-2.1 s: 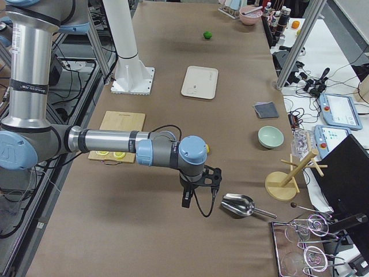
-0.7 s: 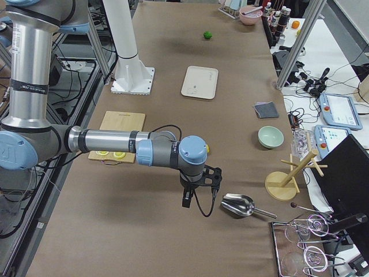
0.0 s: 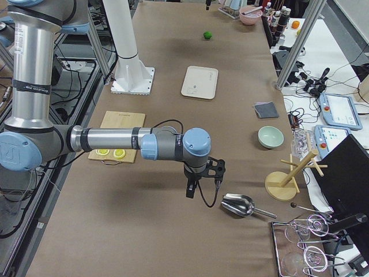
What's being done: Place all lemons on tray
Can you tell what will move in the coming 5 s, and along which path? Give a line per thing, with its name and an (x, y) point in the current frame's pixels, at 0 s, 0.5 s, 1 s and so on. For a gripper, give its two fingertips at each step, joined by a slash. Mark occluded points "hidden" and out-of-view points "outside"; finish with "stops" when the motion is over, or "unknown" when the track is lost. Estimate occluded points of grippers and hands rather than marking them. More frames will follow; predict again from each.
yellow lemon: hidden (201, 148) (201, 148) (201, 148) (201, 148) (201, 148) (201, 148) (204, 138) (209, 123) (214, 108) (212, 98)
green lime: (208, 35) (208, 35) (208, 35) (208, 35) (208, 32) (210, 28) (211, 23) (213, 28) (214, 37) (216, 45) hidden
robot's left gripper: (207, 4)/(207, 10) (205, 15)/(205, 21) (206, 25)/(207, 30) (207, 28)/(207, 34) (207, 31)/(207, 36) (206, 33)/(207, 36) (209, 25)/(209, 28) (217, 9)/(217, 12) (219, 16)/(219, 19) (215, 42)/(216, 46) (212, 56)/(213, 60)
robot's right gripper: (196, 174)/(191, 194) (206, 154)/(202, 172) (211, 139)/(206, 154) (210, 136)/(205, 150) (206, 137)/(202, 150) (203, 140)/(200, 152) (202, 142)/(198, 155) (202, 145)/(199, 155) (208, 134)/(205, 143) (214, 106)/(213, 115) (212, 92)/(211, 100)

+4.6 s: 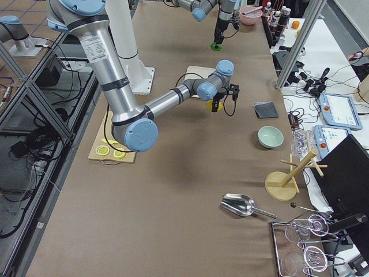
yellow lemon: (214, 106) (212, 97) (209, 88) (208, 87) (208, 89) (208, 89) hidden hidden (208, 89) stops
green lime: (216, 47) hidden hidden hidden hidden hidden (201, 70) stops
robot's left gripper: (215, 45)/(216, 48) (211, 57)/(212, 61) (209, 59)/(210, 64) (201, 66)/(202, 70) (200, 67)/(201, 71) (204, 59)/(206, 67) (213, 38)/(213, 46) (214, 24)/(214, 31) (215, 12)/(215, 20) (213, 6)/(213, 13) (209, 2)/(208, 8)
robot's right gripper: (214, 103)/(213, 112) (211, 91)/(211, 98) (209, 83)/(208, 90) (206, 82)/(205, 90) (207, 80)/(206, 91) (221, 86)/(219, 97) (237, 110)/(235, 124) (236, 144)/(236, 161) (217, 180)/(218, 200) (208, 192)/(207, 214) (207, 183)/(205, 204)

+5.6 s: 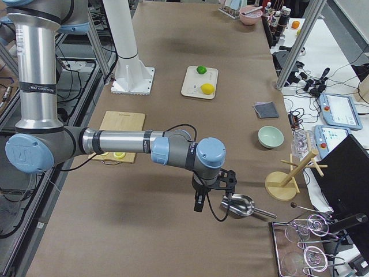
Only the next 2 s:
robot's left gripper: outside/(203, 1) outside outside outside outside

